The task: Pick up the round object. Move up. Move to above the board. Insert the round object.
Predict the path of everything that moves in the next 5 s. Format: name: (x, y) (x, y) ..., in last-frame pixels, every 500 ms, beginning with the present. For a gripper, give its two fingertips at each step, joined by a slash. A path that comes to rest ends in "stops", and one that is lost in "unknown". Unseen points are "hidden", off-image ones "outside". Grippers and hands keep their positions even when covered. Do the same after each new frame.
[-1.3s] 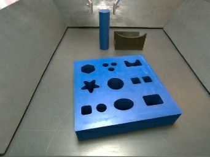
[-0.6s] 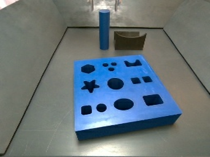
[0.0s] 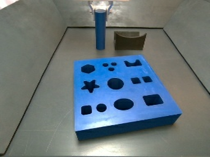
blue cylinder: (100, 30) (100, 30) (100, 30) (100, 30) (100, 30) (100, 30) (100, 30) (100, 30) (99, 30) (99, 30) (107, 20)
gripper: (108, 21)/(95, 21) (106, 21)/(97, 21) (106, 21)/(97, 21) (106, 21)/(96, 20) (105, 21)/(96, 21) (105, 21)/(96, 21) (105, 21)/(96, 21) (105, 21)/(96, 21) (105, 21)/(96, 21) (105, 21)/(96, 21) (113, 10)/(104, 10)

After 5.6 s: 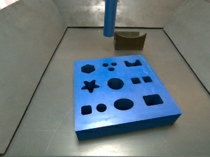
blue cylinder: (110, 16) (107, 13) (104, 11) (102, 10) (102, 10) (101, 10) (101, 11) (101, 11) (101, 12) (107, 19) (114, 37)
gripper: (118, 2)/(107, 2) outside outside outside outside outside outside outside outside outside (124, 20)/(104, 21)

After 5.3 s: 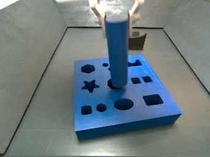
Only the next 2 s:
blue cylinder: (118, 51) (116, 56) (111, 61) (104, 64) (102, 67)
blue board with shaped holes: (122, 95) (122, 95) (120, 94) (111, 92) (107, 91)
gripper: (128, 36)/(110, 37) (126, 41)/(109, 41) (120, 49)/(104, 49) (113, 59)/(99, 56) (113, 61)/(99, 57)

